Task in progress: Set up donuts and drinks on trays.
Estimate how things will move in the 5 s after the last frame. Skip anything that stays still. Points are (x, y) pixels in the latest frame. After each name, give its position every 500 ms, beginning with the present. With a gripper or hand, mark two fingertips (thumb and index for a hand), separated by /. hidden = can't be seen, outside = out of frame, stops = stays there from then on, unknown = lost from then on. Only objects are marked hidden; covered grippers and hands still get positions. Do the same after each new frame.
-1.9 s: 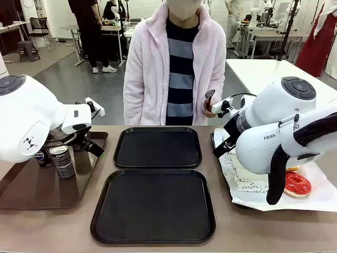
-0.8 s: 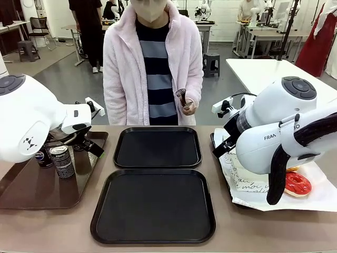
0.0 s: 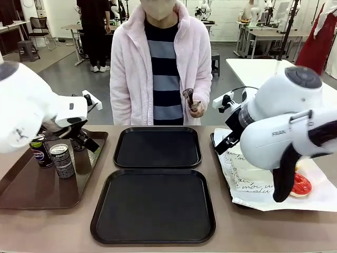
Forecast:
chocolate glazed donut: hidden hidden (265, 144) (265, 144) (265, 144) (265, 144) (265, 144) (265, 144) (271, 133) (278, 119) (262, 110)
metal tongs: (192, 101) (192, 101) (192, 102) (192, 103) (191, 104) (194, 106) (238, 107) (278, 120) (282, 119) (277, 112) (253, 110)
hand on the left: outside outside outside outside outside outside outside outside outside (151, 112)/(149, 117) (207, 126)/(208, 137)
hand on the right: (193, 105)/(192, 112) (193, 105)/(192, 112) (194, 106)/(192, 112) (194, 106)/(192, 113) (193, 106)/(192, 113) (197, 108)/(196, 115) (241, 102)/(247, 109) (276, 110)/(289, 116) (278, 111)/(290, 115) (273, 108)/(281, 110) (246, 109)/(255, 110)
robot's left gripper: (97, 152)/(80, 139) (51, 154)/(38, 135) (58, 154)/(45, 140) (34, 131)/(26, 142) outside outside outside outside outside outside outside
robot's right gripper: (237, 140)/(219, 152) (271, 144)/(253, 165) (265, 139)/(245, 154) (304, 130)/(292, 119) outside outside outside stops

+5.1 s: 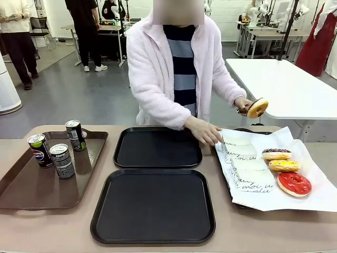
silver Pepsi can: (63, 161) (63, 161) (63, 161) (63, 161) (63, 161) (63, 161) (63, 161) (63, 161) (63, 161) (63, 161) (56, 152)
chocolate glazed donut: (258, 108) (252, 101) (202, 100) (161, 112) (163, 134) (187, 208) stops
white paper box with lettering: (237, 144) (228, 130) (174, 122) (161, 121) (162, 143) (186, 215) stops
metal tongs: (247, 109) (243, 105) (213, 102) (182, 108) (195, 103) (205, 102) (198, 104) (191, 107) (188, 109) (190, 111) (248, 118)
hand on the left: (222, 130)/(223, 142) (218, 128)/(215, 133) (162, 111)/(163, 119) (150, 109)/(150, 116) (150, 130)/(148, 139) (172, 199)/(169, 215) (155, 164)/(153, 175) (139, 129)/(137, 136) (130, 108)/(127, 113) (130, 108)/(127, 112) (139, 107)/(137, 111)
hand on the right: (240, 109)/(249, 110) (237, 104)/(243, 108) (220, 99)/(219, 106) (199, 99)/(195, 108) (201, 104)/(202, 112) (204, 100)/(209, 106) (198, 103)/(201, 110) (192, 106)/(194, 113) (189, 108)/(191, 116) (193, 110)/(195, 118) (245, 113)/(256, 118)
robot's left gripper: outside (49, 122)/(19, 125) (64, 139)/(35, 141) (64, 138)/(35, 139) (65, 139)/(37, 140) (70, 148)/(43, 147) (74, 155)/(47, 154) (76, 157)/(49, 158) (73, 160)/(49, 161) (65, 161)/(61, 161) (70, 156)/(53, 156)

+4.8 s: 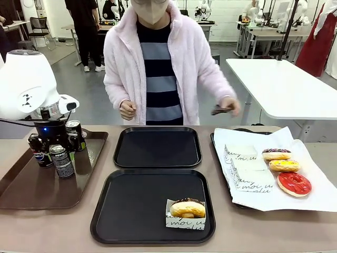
silver Pepsi can: (62, 161) (48, 138) (44, 131) (54, 133) (95, 152) (125, 164) (130, 170) (134, 178) (136, 184) stops
dark purple sprinkled donut: (276, 154) (276, 154) (274, 154) (270, 122) (258, 106) (242, 98) (194, 96) (166, 107) (160, 110) (162, 117) (177, 142)
white paper box with lettering: (241, 154) (241, 154) (241, 154) (241, 154) (241, 154) (213, 135) (168, 122) (159, 121) (160, 119) (163, 124) (178, 147)
metal tongs: (223, 110) (286, 130) (282, 136) (265, 118) (250, 106) (244, 101) (210, 100) (188, 103) (183, 105) (200, 100) (209, 99)
hand on the left: (135, 107)/(133, 111) (145, 106)/(143, 111) (146, 106)/(144, 111) (181, 121)/(179, 127) (219, 143)/(223, 151) (202, 128)/(202, 134) (158, 116)/(157, 122) (148, 110)/(147, 117) (149, 109)/(150, 115) (151, 116)/(150, 122) (166, 138)/(167, 148)
hand on the right: (223, 106)/(232, 113) (278, 123)/(292, 126) (277, 128)/(290, 131) (263, 114)/(271, 113) (246, 106)/(254, 105) (242, 102)/(246, 106) (218, 98)/(217, 106) (200, 97)/(197, 107) (197, 98)/(193, 107) (205, 103)/(203, 111) (210, 102)/(208, 110)
robot's left gripper: (66, 161)/(60, 161) (60, 139)/(42, 138) (56, 130)/(36, 128) (60, 132)/(41, 130) (104, 151)/(86, 144) (140, 167)/(124, 160) (141, 169)/(125, 162) (144, 181)/(129, 175) (147, 187)/(130, 180) (151, 182)/(129, 173) (136, 162)/(110, 152)

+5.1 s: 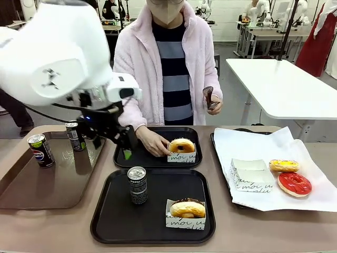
yellow glazed donut: (284, 166) (284, 166) (284, 166) (284, 166) (284, 166) (283, 167) (279, 163) (268, 144) (257, 126) (250, 116) (225, 110)
white paper box with lettering: (249, 170) (249, 170) (249, 170) (249, 170) (249, 170) (249, 170) (249, 170) (249, 170) (249, 170) (249, 170) (223, 155)
metal tongs: (211, 99) (200, 104) (190, 106) (190, 107) (215, 117) (255, 135) (284, 146) (269, 133) (254, 121) (245, 112) (226, 107)
hand on the left: (170, 143)/(171, 154) (145, 119)/(145, 125) (133, 108)/(132, 112) (132, 108)/(131, 112) (135, 108)/(134, 112) (141, 107)/(140, 111) (149, 107)/(147, 111) (165, 104)/(164, 108) (185, 110)/(185, 116) (224, 151)/(227, 162) (208, 145)/(211, 156)
hand on the right: (211, 102)/(209, 109) (200, 106)/(199, 114) (191, 108)/(189, 116) (190, 108)/(189, 115) (213, 116)/(216, 121) (248, 129)/(258, 132) (274, 137)/(289, 138) (261, 126)/(273, 127) (250, 115)/(258, 117) (241, 110)/(249, 110) (227, 105)/(232, 107)
robot's left gripper: (130, 158)/(103, 149) (106, 150)/(78, 144) (91, 143)/(62, 138) (33, 128)/(1, 132) (32, 126)/outside (35, 125)/(4, 127) (48, 132)/(22, 134) (51, 140)/(25, 142) (53, 143)/(27, 145) (53, 147)/(28, 148) (44, 151)/(41, 151)

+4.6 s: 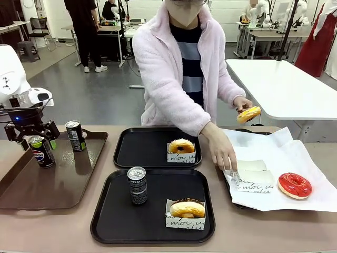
black and lime Pepsi can: (41, 151) (41, 146) (40, 142) (40, 138) (53, 141) (65, 145) (78, 148) (45, 158) (33, 160) (54, 151) (75, 143)
yellow glazed donut: (249, 114) (219, 108) (189, 102) (158, 96) (167, 117) (175, 137) (183, 157) (183, 171) (182, 179) stops
white paper box with lettering: (249, 170) (217, 152) (185, 134) (153, 116) (163, 133) (173, 149) (184, 166) (182, 177) (182, 183) stops
metal tongs: (243, 110) (222, 106) (201, 101) (180, 97) (191, 95) (203, 94) (214, 92) (212, 95) (208, 96) (200, 97) (192, 99)
hand on the left: (232, 160)/(235, 171) (202, 141)/(205, 152) (172, 123)/(175, 133) (143, 105)/(144, 113) (151, 122)/(153, 132) (160, 138)/(162, 151) (168, 155)/(171, 170) (155, 131)/(155, 139) (145, 114)/(143, 118) (139, 108)/(137, 112) (132, 102)/(130, 105)
hand on the right: (240, 109)/(247, 109) (224, 104)/(228, 107) (208, 100)/(208, 105) (192, 95)/(189, 102) (199, 96)/(196, 103) (206, 96)/(204, 103) (213, 97)/(212, 104) (210, 98)/(210, 105) (206, 99)/(206, 107) (200, 101)/(199, 108) (193, 103)/(192, 110)
robot's left gripper: (53, 148)/(28, 149) (46, 150)/(38, 151) (49, 149)/(34, 150) (48, 137)/(32, 134) (51, 136)/(34, 133) (88, 132)/(73, 129) (92, 145)/(78, 142) (30, 162)/(19, 156) (31, 163)/(19, 157) (62, 149)/(54, 143) (80, 142)/(72, 137)

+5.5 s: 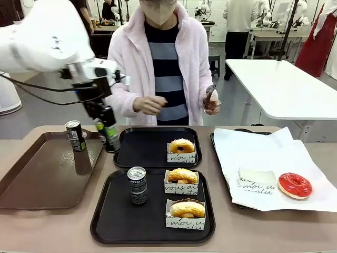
black and lime Pepsi can: (108, 135) (97, 144) (81, 154) (65, 165) (70, 158) (88, 141) (106, 123) (112, 130) (118, 137) (124, 144) (124, 146)
red glazed donut: (295, 186) (295, 186) (295, 186) (295, 186) (278, 166) (249, 134) (220, 102) (201, 102) (182, 101) (163, 100) (171, 112)
white paper box with lettering: (256, 181) (256, 181) (215, 147) (174, 113) (158, 101) (160, 104) (161, 106) (162, 106) (163, 106) (164, 106) (172, 118)
metal tongs: (212, 99) (227, 97) (249, 116) (271, 135) (269, 132) (249, 114) (230, 97) (224, 93) (219, 90) (213, 86) (217, 87)
hand on the left: (166, 101)/(163, 106) (241, 162)/(241, 172) (202, 136)/(203, 144) (164, 110)/(166, 116) (148, 100)/(151, 106) (149, 101)/(152, 107) (150, 101)/(153, 108) (152, 102)/(154, 108) (154, 102)/(156, 109) (155, 103)/(157, 109) (161, 111)/(164, 119)
hand on the right: (207, 102)/(207, 109) (219, 99)/(221, 105) (239, 113)/(245, 117) (259, 127)/(269, 129) (259, 124)/(268, 126) (245, 109)/(252, 113) (232, 95)/(236, 100) (225, 95)/(227, 101) (218, 95)/(218, 102) (211, 95)/(209, 103) (212, 97)/(210, 103)
robot's left gripper: (110, 135)/(102, 130) (104, 144)/(97, 138) (56, 173)/(53, 163) (62, 169)/(57, 160) (62, 170)/(57, 161) (88, 140)/(81, 133) (112, 124)/(103, 118) (123, 131)/(114, 126) (128, 142)/(120, 136) (129, 146)/(122, 140) (129, 147)/(121, 140)

